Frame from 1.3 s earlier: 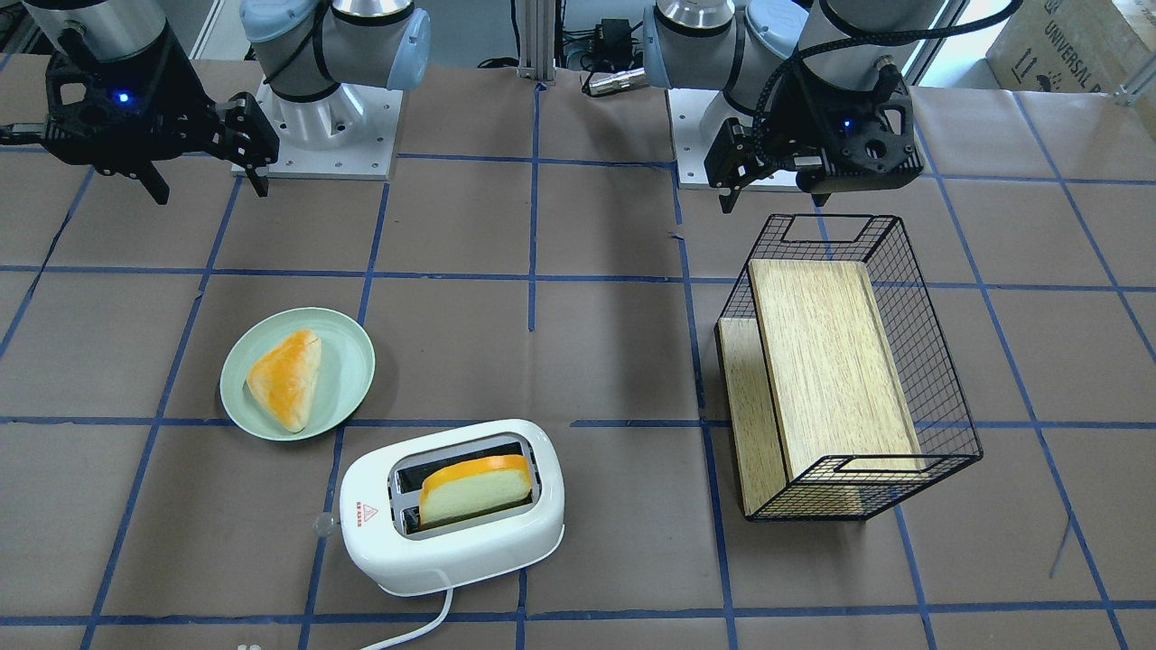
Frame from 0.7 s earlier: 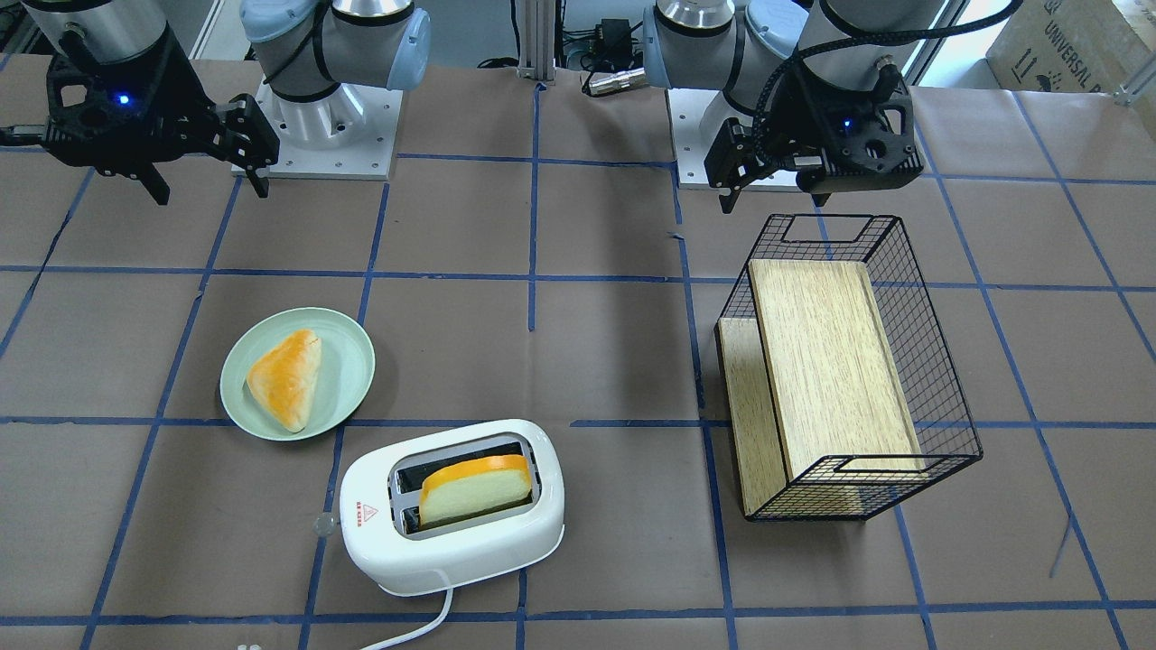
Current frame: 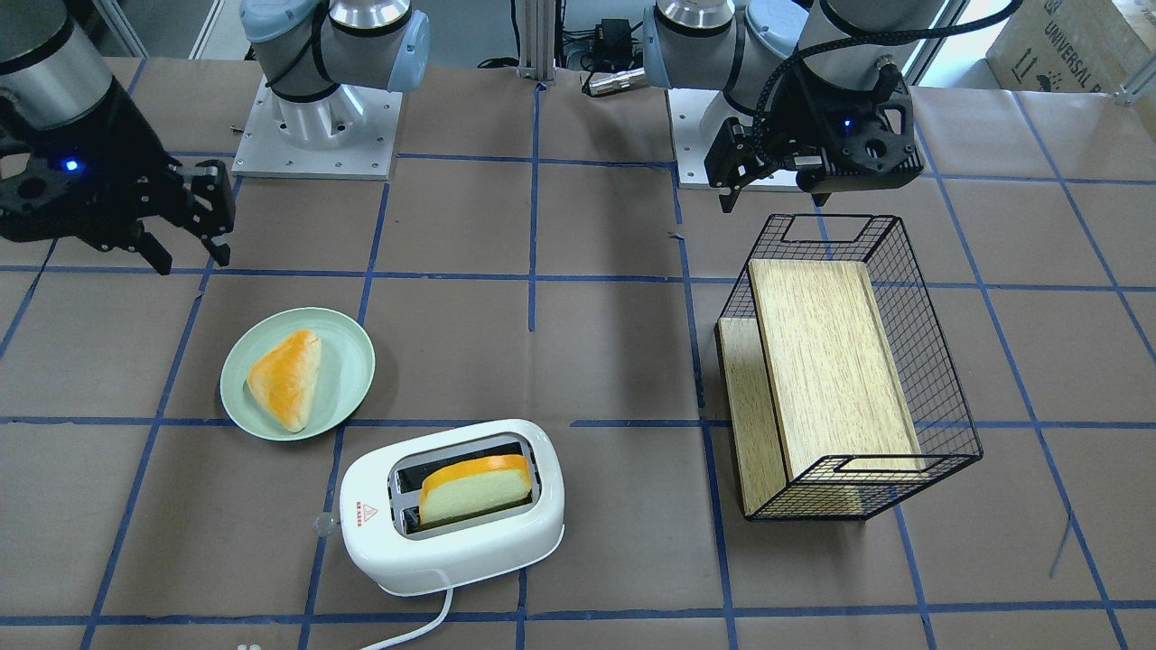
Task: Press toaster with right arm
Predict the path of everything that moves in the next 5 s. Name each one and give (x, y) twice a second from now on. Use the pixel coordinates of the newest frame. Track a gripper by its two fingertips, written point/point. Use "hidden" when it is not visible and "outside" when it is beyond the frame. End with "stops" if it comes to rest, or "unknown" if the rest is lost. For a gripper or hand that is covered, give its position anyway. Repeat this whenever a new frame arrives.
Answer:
left gripper: (166, 273)/(226, 264) (221, 367)/(252, 359) (275, 458)/(277, 451) (290, 484)/(291, 476) (304, 509)/(306, 502) (315, 520)/(316, 513) (323, 527)/(323, 521) (324, 540)/(324, 534) (325, 553)/(325, 546) (322, 561)/(324, 554) (255, 469)/(301, 455)

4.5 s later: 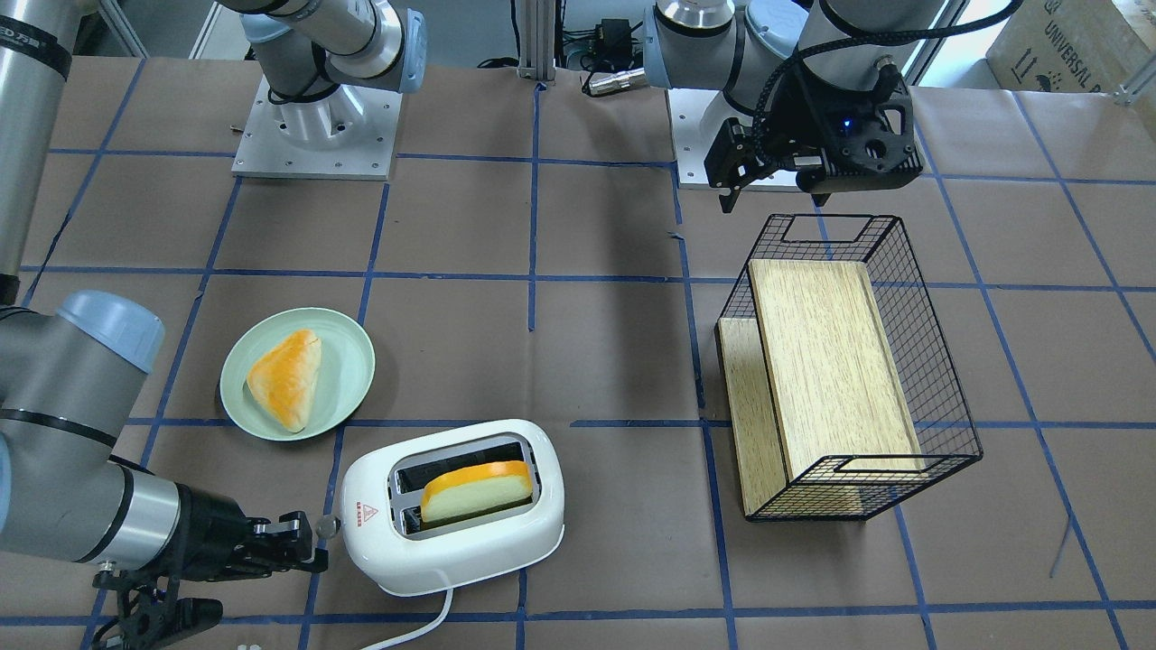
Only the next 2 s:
left gripper: (325, 565)/(325, 558) (258, 472)/(302, 459) (191, 379)/(279, 361) (143, 294)/(264, 272) (170, 241)/(282, 222)

